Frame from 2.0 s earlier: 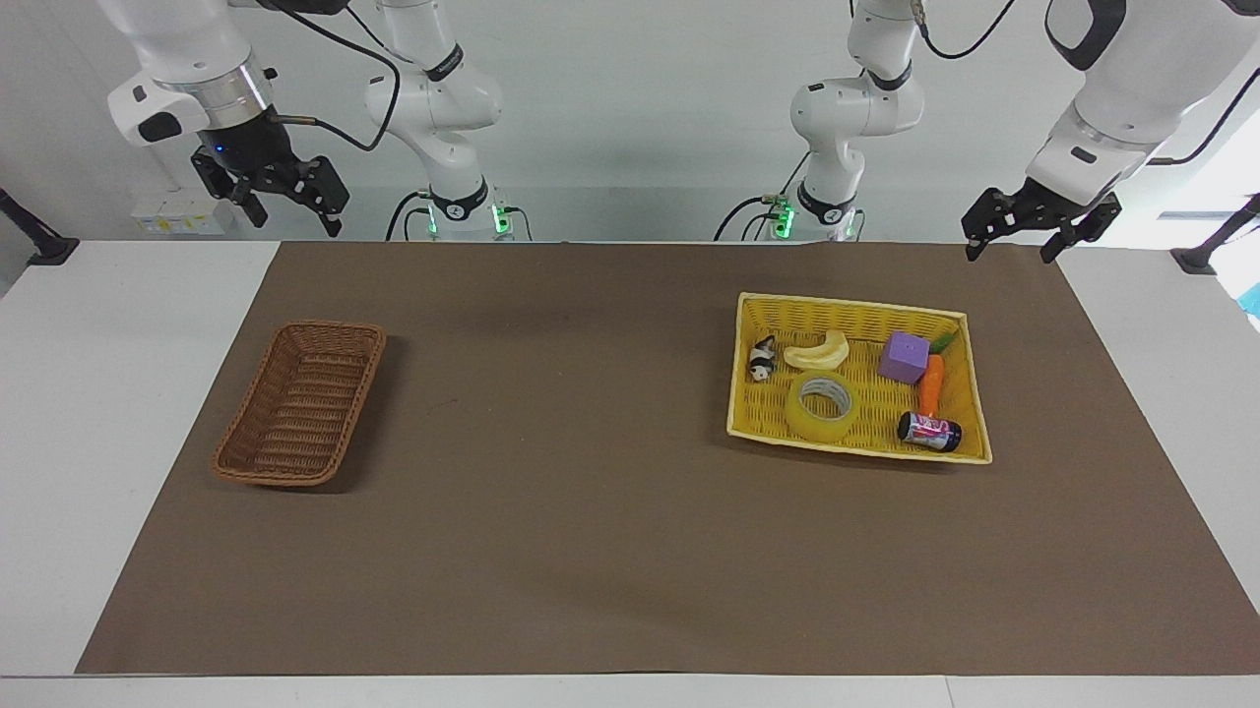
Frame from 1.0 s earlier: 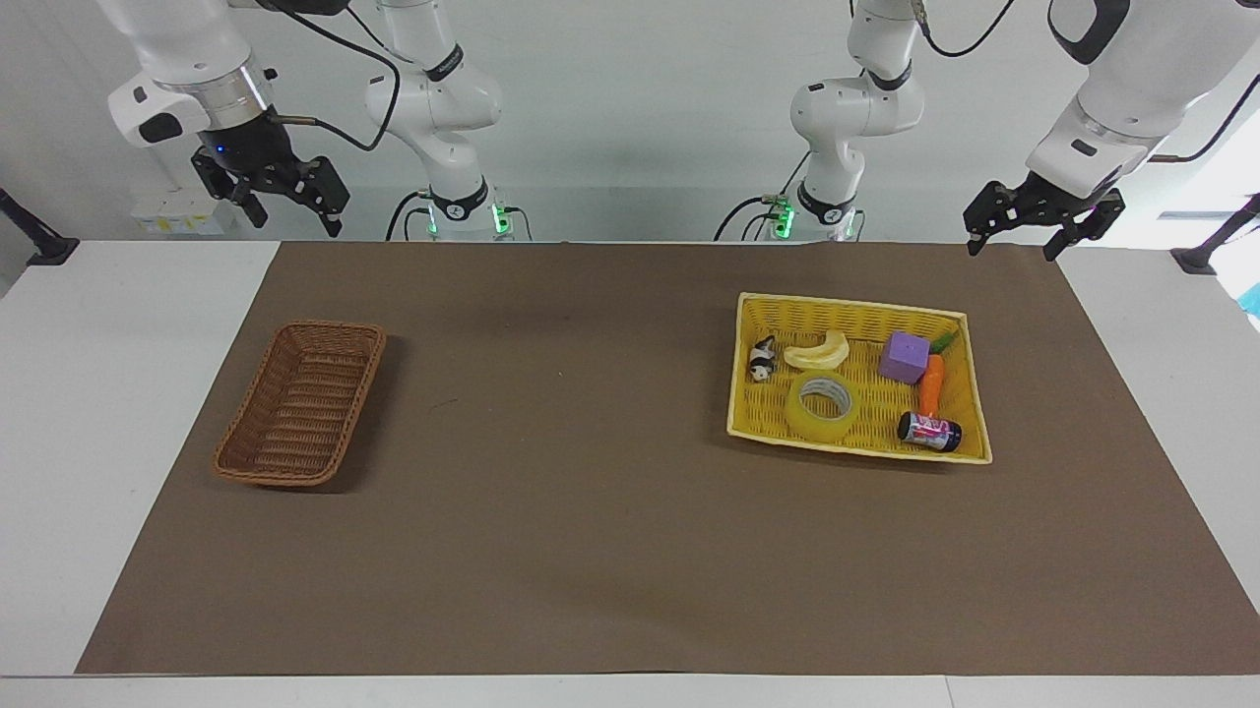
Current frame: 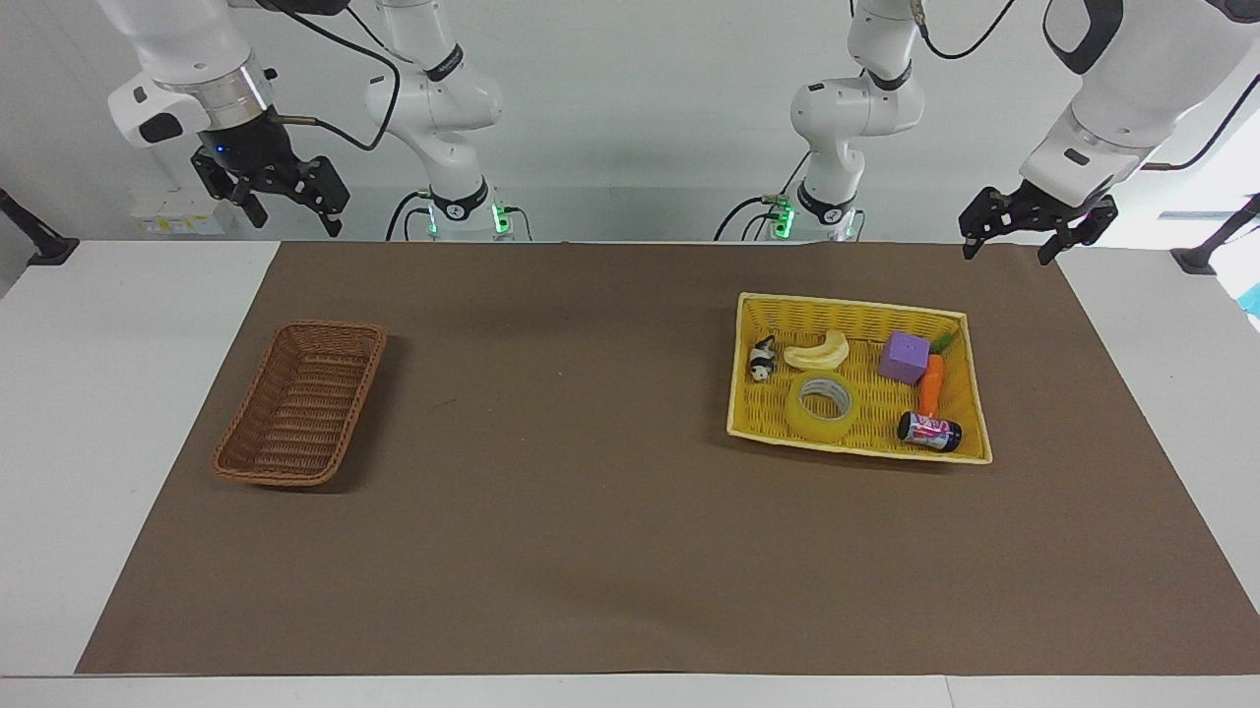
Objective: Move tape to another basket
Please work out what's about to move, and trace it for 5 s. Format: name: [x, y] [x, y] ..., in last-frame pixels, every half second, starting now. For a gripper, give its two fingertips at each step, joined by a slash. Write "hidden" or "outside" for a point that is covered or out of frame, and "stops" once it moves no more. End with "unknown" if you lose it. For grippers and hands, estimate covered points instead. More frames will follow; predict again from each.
yellow tape roll: [821, 407] [821, 407] [821, 407] [821, 407] [821, 407] [822, 407] [823, 407] [817, 386] [829, 370] [775, 349] [681, 313]
robot's left gripper: [971, 255]/[1042, 259] [923, 290]/[990, 292] [877, 326]/[940, 327] [867, 342]/[928, 343] [808, 387]/[863, 388] [809, 391]/[862, 393] [817, 393]/[865, 395] [833, 392]/[846, 393] [852, 375]/[865, 376] [806, 357]/[819, 356] [697, 314]/[710, 313]
robot's right gripper: [264, 222]/[333, 230] [264, 222]/[333, 230] [263, 222]/[333, 230] [263, 222]/[332, 231] [263, 224]/[332, 232] [263, 224]/[332, 232] [262, 224]/[331, 232] [263, 224]/[331, 233] [260, 225]/[328, 234] [304, 255]/[371, 256] [398, 271]/[462, 257]

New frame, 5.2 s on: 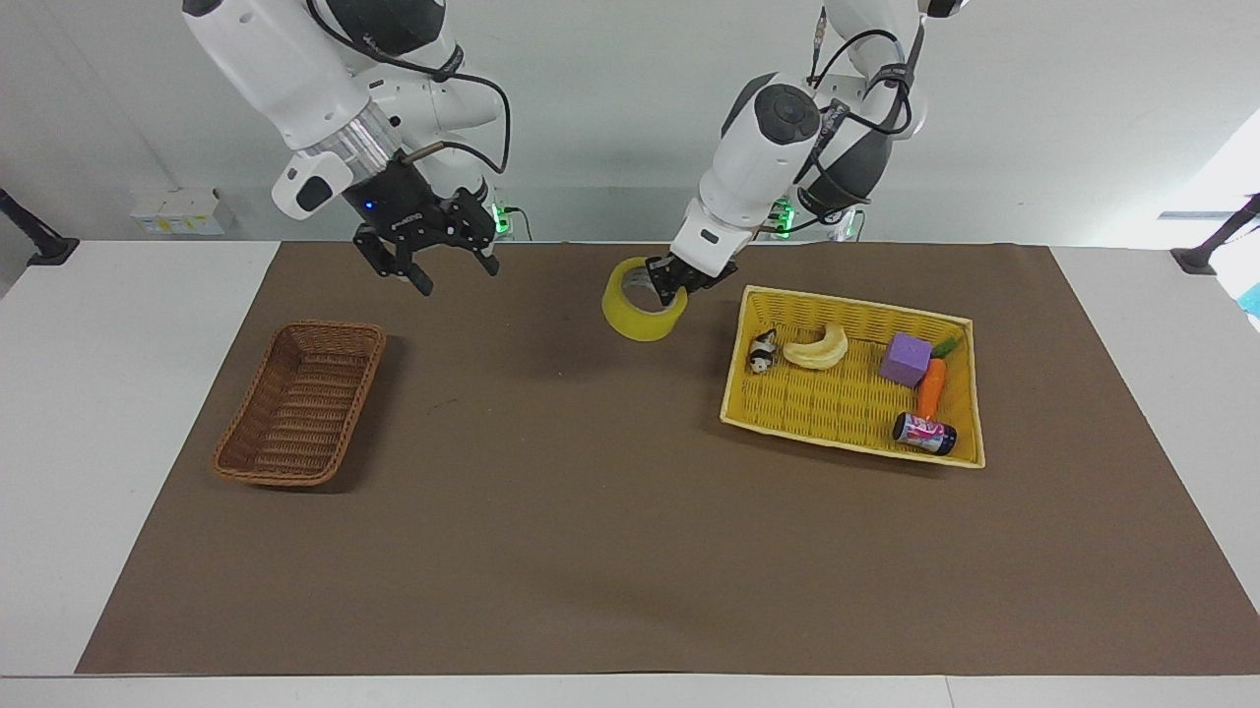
yellow tape roll: [644, 299] [575, 282] [557, 282] [544, 280] [536, 283] [524, 285] [523, 281] [522, 278] [455, 285] [324, 320] [280, 362]
robot's left gripper: [663, 302]/[675, 301] [597, 287]/[609, 287] [576, 288]/[589, 289] [564, 284]/[577, 284] [555, 289]/[567, 291] [543, 288]/[555, 290] [536, 269]/[580, 272] [561, 263]/[592, 251] [689, 339]/[696, 311] [781, 373]/[792, 345] [867, 374]/[910, 361]
robot's right gripper: [433, 289]/[494, 271] [489, 303]/[540, 272] [477, 293]/[524, 258] [488, 297]/[533, 260] [492, 298]/[534, 263] [510, 291]/[527, 278] [517, 288]/[518, 287] [518, 287]/[518, 287] [457, 295]/[457, 295] [293, 318]/[293, 318] [275, 377]/[275, 377]

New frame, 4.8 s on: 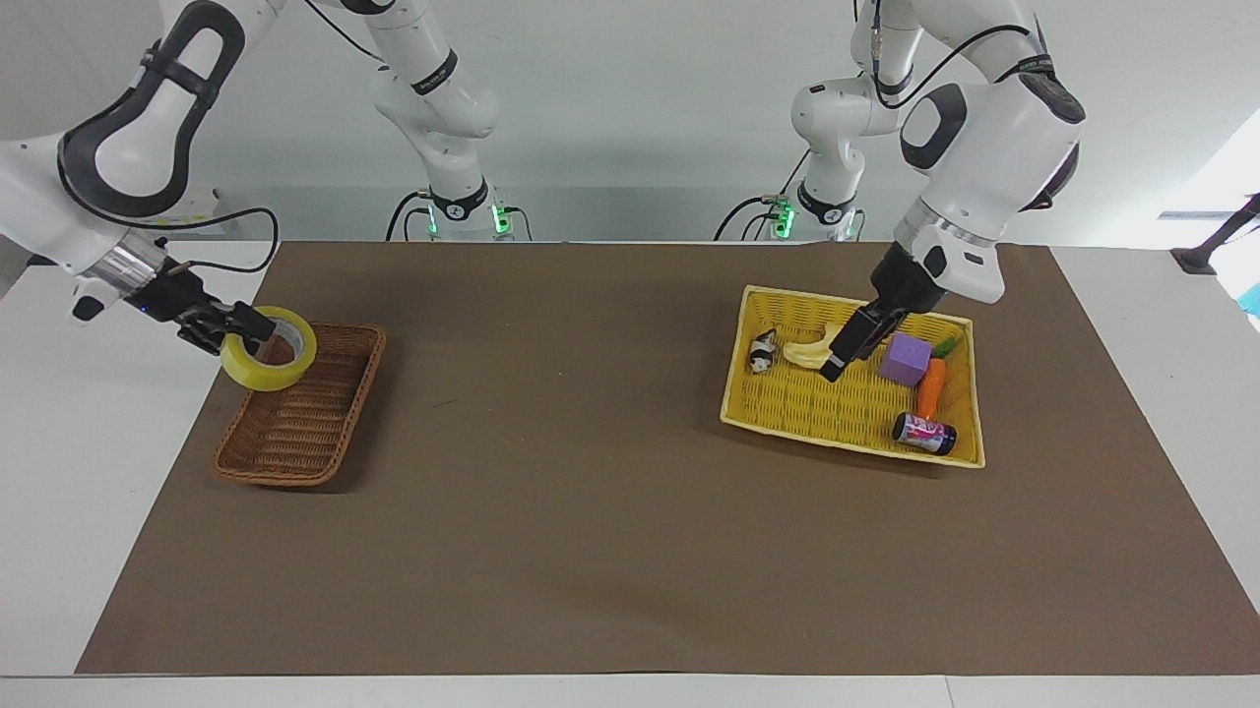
yellow tape roll: [268, 348] [294, 378] [305, 382] [307, 388] [303, 394] stops
robot's left gripper: [829, 376]/[857, 357] [885, 362]/[940, 352] [914, 329]/[978, 325] [944, 260]/[1011, 256] [960, 247]/[1030, 248] [960, 247]/[1030, 248] [953, 242]/[1023, 244] [958, 244]/[1028, 246] [969, 248]/[1039, 250] stops
robot's right gripper: [265, 354]/[265, 354] [292, 384]/[292, 384] [303, 388]/[303, 388] [301, 393]/[315, 389] [268, 396]/[305, 385] [209, 401]/[265, 390] [225, 361]/[291, 364] [238, 287]/[304, 292] [239, 236]/[306, 240] [239, 238]/[305, 243] [251, 237]/[318, 240]

